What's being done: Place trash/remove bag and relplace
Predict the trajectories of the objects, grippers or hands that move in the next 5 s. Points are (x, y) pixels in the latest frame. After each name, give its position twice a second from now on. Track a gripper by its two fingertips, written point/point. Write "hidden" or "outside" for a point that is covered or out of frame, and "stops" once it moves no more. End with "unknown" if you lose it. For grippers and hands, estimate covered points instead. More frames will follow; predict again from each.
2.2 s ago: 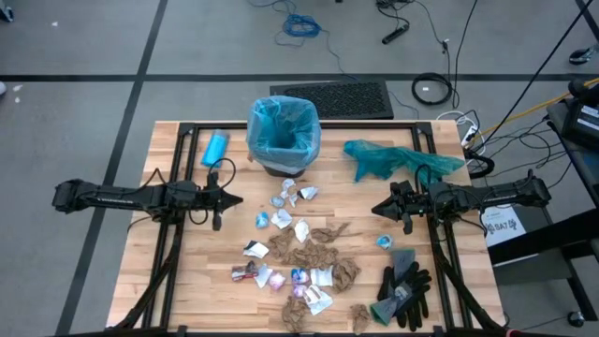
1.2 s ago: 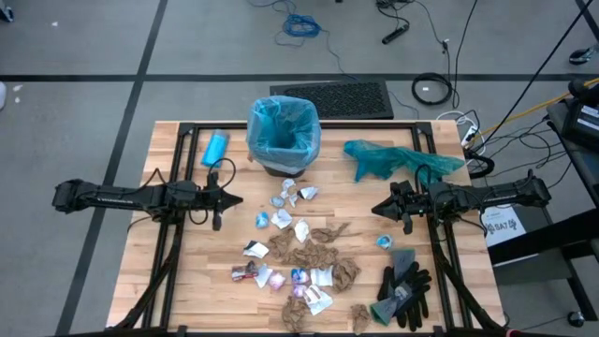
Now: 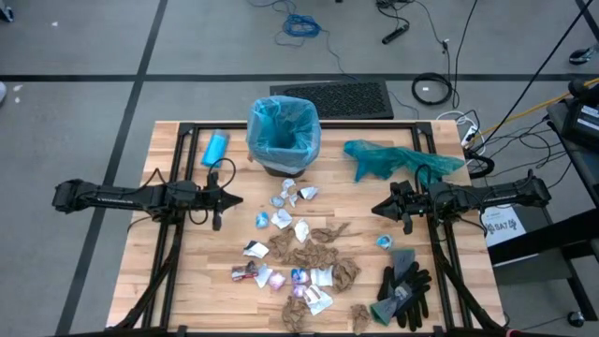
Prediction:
robot's left gripper: (243, 201)/(243, 202) (243, 201)/(243, 202) (243, 201)/(243, 202) (243, 201)/(243, 202) (243, 201)/(243, 202) (243, 214)/(242, 215) (243, 214)/(242, 215) (243, 214)/(242, 215) (243, 209)/(243, 210) (246, 203)/(245, 204) (245, 204)/(245, 205)

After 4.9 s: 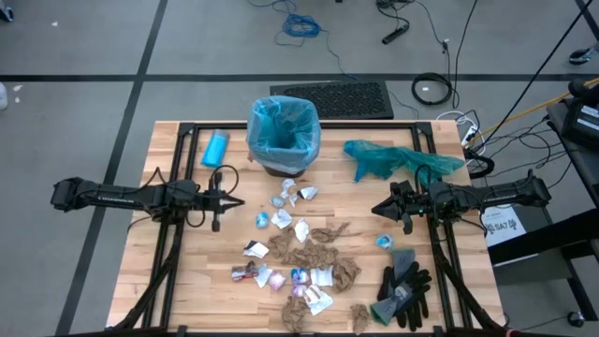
crumpled blue paper wad: (262, 220) (262, 220) (262, 220) (262, 220) (262, 220) (262, 220) hidden hidden hidden hidden (271, 204)
robot's left gripper: (245, 204)/(245, 205) (245, 204)/(245, 205) (245, 204)/(245, 205) (246, 203)/(246, 203) (236, 190)/(236, 190) (265, 221)/(265, 222) (278, 226)/(284, 229) (266, 217)/(274, 221) (257, 215)/(265, 220) (257, 218)/(261, 222) (259, 223)/(260, 224)

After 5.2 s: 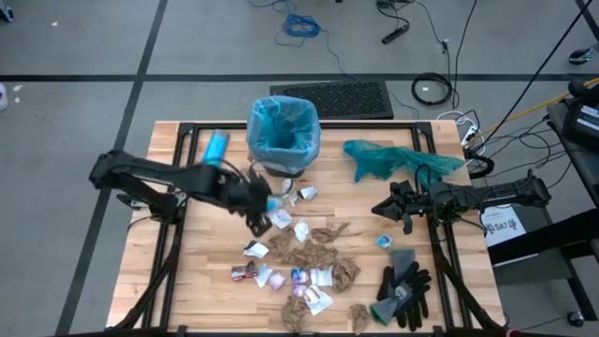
robot's left gripper: (266, 207)/(267, 207) (273, 139)/(274, 139) (273, 116)/(279, 124) (263, 110)/(271, 121) (236, 174)/(242, 183) (253, 228)/(255, 239) (258, 245)/(255, 256) (259, 244)/(255, 254) (260, 237)/(260, 238) (262, 226)/(262, 226) (262, 226)/(265, 234)

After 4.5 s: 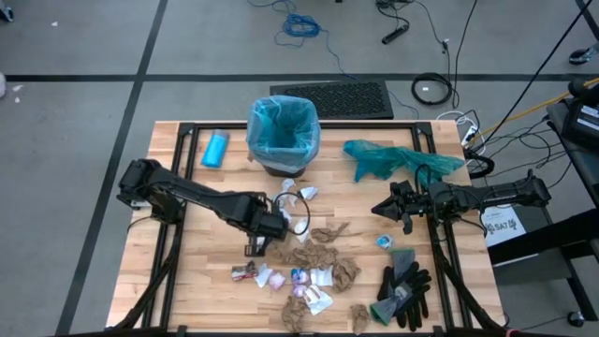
white and black paper scrap: (258, 244) (259, 245) (259, 246) hidden hidden hidden (277, 127) (283, 140) (285, 147) stops
robot's left gripper: (262, 226)/(262, 226) (262, 226)/(265, 234) (262, 233)/(270, 246) (254, 237)/(261, 249) (248, 224)/(248, 224) (264, 151)/(265, 151) (273, 118)/(276, 123) (273, 116)/(279, 126) (247, 134)/(253, 143) (242, 198)/(251, 204) (253, 250)/(262, 254)

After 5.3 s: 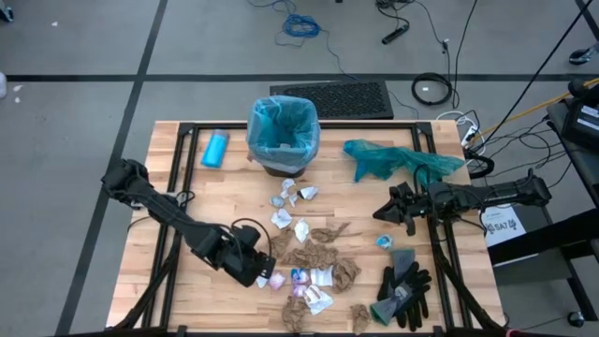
red and silver wrapper: hidden hidden hidden hidden hidden (256, 178) (267, 149) (273, 117) (272, 106) hidden hidden
robot's left gripper: (258, 258)/(267, 262) (253, 259)/(260, 267) (244, 265)/(245, 276) (243, 270)/(244, 276) (234, 253)/(234, 253) (251, 207)/(251, 207) (274, 142)/(274, 142) (274, 113)/(275, 113) (272, 106)/(279, 112) (274, 140)/(279, 145) (284, 201)/(289, 205)
robot's right gripper: (372, 216)/(372, 216) (378, 214)/(378, 214) (368, 226)/(368, 226) (356, 223)/(356, 223) (373, 234)/(373, 234) (395, 242)/(395, 242) (393, 240)/(393, 240) (390, 237)/(390, 237) (383, 225)/(383, 225) (378, 221)/(378, 221) (380, 228)/(380, 228)

